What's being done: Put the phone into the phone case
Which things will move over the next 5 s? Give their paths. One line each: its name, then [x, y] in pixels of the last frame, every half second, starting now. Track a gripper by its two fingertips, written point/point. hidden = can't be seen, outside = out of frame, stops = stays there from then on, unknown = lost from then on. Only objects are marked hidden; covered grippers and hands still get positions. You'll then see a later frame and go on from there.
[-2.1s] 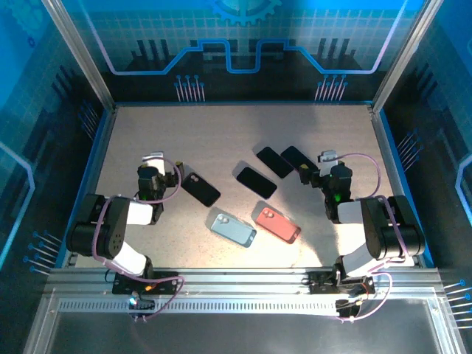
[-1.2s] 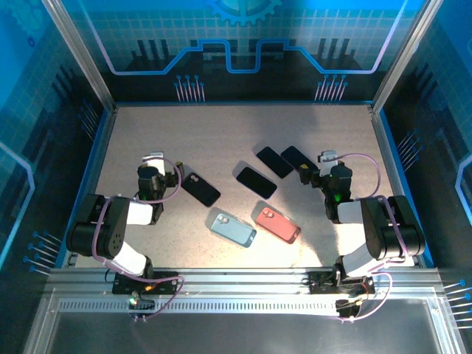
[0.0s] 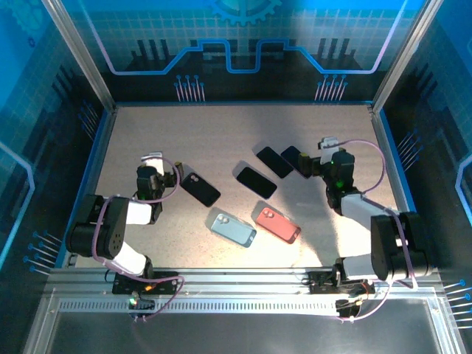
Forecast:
robot's left gripper: [152, 165]/[176, 163] [144, 144]/[165, 137] [160, 171]/[178, 163] [160, 173]/[178, 165] [159, 174]/[177, 167] [159, 175]/[177, 167] [159, 175]/[177, 167] [159, 177]/[178, 170] [159, 177]/[178, 170] [160, 177]/[178, 170] [171, 181]/[186, 176]
robot's right gripper: [305, 154]/[331, 150] [275, 160]/[298, 150] [255, 178]/[274, 166] [251, 182]/[269, 173] [251, 189]/[269, 180] [247, 200]/[265, 190] [246, 192]/[265, 180] [244, 188]/[265, 178] [243, 186]/[264, 177] [243, 185]/[261, 179] [245, 185]/[259, 178]

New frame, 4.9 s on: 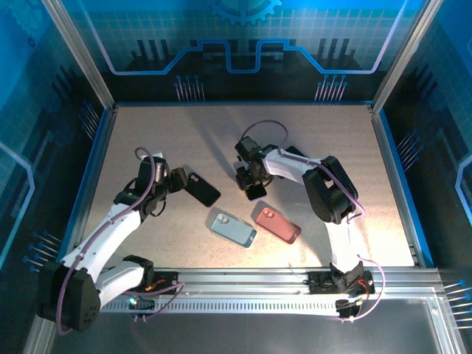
black smartphone: [251, 183] [249, 185] [248, 185] [246, 185] [245, 184] [244, 182] [241, 176] [239, 166] [238, 158] [239, 155] [240, 153]
robot's left gripper: [166, 179]/[181, 174] [191, 182]/[206, 178] [214, 179]/[226, 176] [224, 179]/[235, 175] [228, 178]/[236, 175] [231, 176]/[236, 174] [236, 169]/[236, 169] [228, 151]/[228, 151] [227, 155]/[227, 155] [225, 150]/[226, 149] [229, 149]/[230, 148]
robot's right gripper: [245, 185]/[259, 178] [244, 189]/[257, 181] [241, 187]/[253, 180] [239, 188]/[251, 181] [238, 186]/[250, 179] [238, 185]/[249, 178] [236, 184]/[252, 176] [250, 178]/[265, 177] [251, 161]/[260, 165] [252, 160]/[259, 166] [250, 158]/[255, 163]

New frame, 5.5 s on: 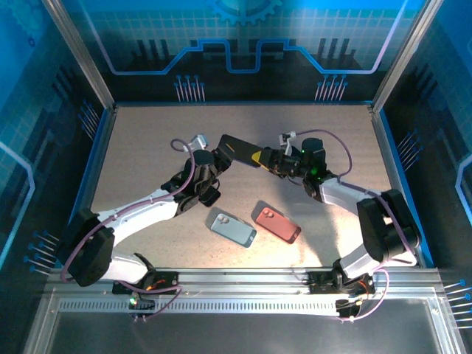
black smartphone: [241, 151] [241, 155] [244, 160] [252, 162] [257, 164] [264, 166] [261, 174] [245, 179] [230, 178] [221, 178] [221, 180]
black phone case: [201, 190] [201, 190] [201, 190] [201, 190] [200, 186] [216, 186] [221, 187] stops
robot's left gripper: [225, 152]/[230, 148] [217, 160]/[226, 153] [209, 160]/[219, 154] [207, 188]/[210, 187] [215, 196]/[215, 196] [233, 189]/[234, 189] [230, 177]/[230, 176] [190, 181]/[190, 180] [191, 180]/[192, 180] [195, 180]/[195, 180] [197, 180]/[197, 180]
robot's right gripper: [254, 157]/[256, 159] [255, 159]/[256, 160] [257, 163]/[257, 163] [266, 164]/[267, 165] [272, 166]/[272, 166] [278, 167]/[279, 168] [282, 173]/[282, 174] [252, 182]/[253, 182] [238, 179]/[239, 180] [232, 178]/[233, 178] [231, 180]/[232, 181]

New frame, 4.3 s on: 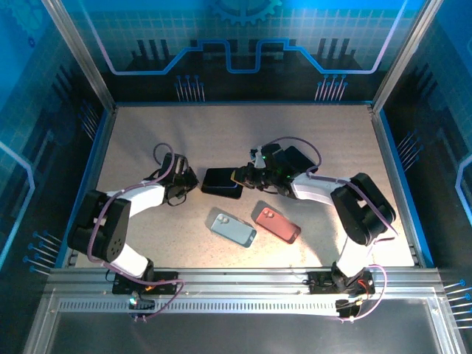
black smartphone: [221, 178] [221, 179] [221, 181] [221, 182] [221, 183] [222, 184] [222, 185] stops
robot's left gripper: [194, 181]/[194, 181] [197, 181]/[197, 180] [197, 180]/[197, 180] [198, 183]/[198, 183] [200, 185]/[201, 185] [200, 184]/[200, 184] [201, 185]/[201, 185] [205, 186]/[205, 186] [206, 186]/[207, 186] [210, 187]/[210, 187] [211, 184]/[211, 184]
robot's right gripper: [233, 178]/[234, 178] [231, 178]/[232, 179] [232, 181]/[232, 182] [232, 183]/[233, 184] [232, 183]/[233, 184] [231, 183]/[232, 184] [232, 189]/[237, 192] [230, 189]/[240, 193] [230, 187]/[243, 191] stops

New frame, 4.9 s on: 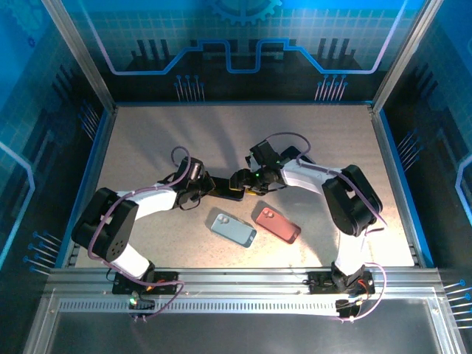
robot's left gripper: [211, 185]/[211, 185] [210, 181]/[211, 181] [205, 180]/[206, 180] [200, 181]/[200, 181] [200, 186]/[200, 186] stops
robot's right gripper: [232, 188]/[246, 192] [244, 194]/[244, 194] [244, 197]/[245, 197] [244, 198]/[244, 198] [243, 197]/[243, 197] [242, 197]/[243, 197] [242, 197]/[242, 197] [243, 196]/[244, 196] [243, 194]/[244, 194] [242, 197]/[243, 197] [238, 198]/[238, 198]

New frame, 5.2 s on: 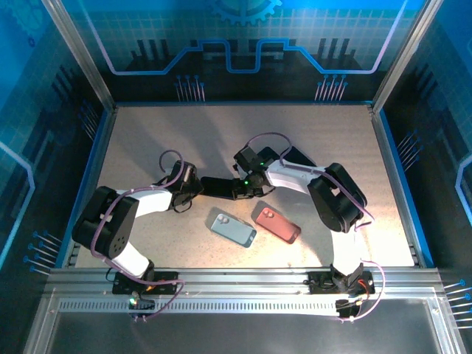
robot's left gripper: [197, 188]/[197, 188] [196, 187]/[196, 187] [196, 186]/[196, 186] [196, 185]/[196, 185] [199, 183]/[200, 183] [204, 180]/[204, 180] [206, 180]/[206, 180] [210, 176]/[210, 176] [211, 175]/[211, 175] [213, 175]/[213, 175] [213, 178]/[214, 177]
robot's right gripper: [237, 199]/[238, 199] [236, 201]/[237, 201] [236, 201]/[236, 201] [235, 202]/[235, 202] [236, 202]/[236, 202] [243, 181]/[243, 181] [247, 181]/[247, 181] [246, 187]/[247, 187] [248, 182]/[249, 182] [241, 190]/[242, 190] [243, 196]/[243, 196]

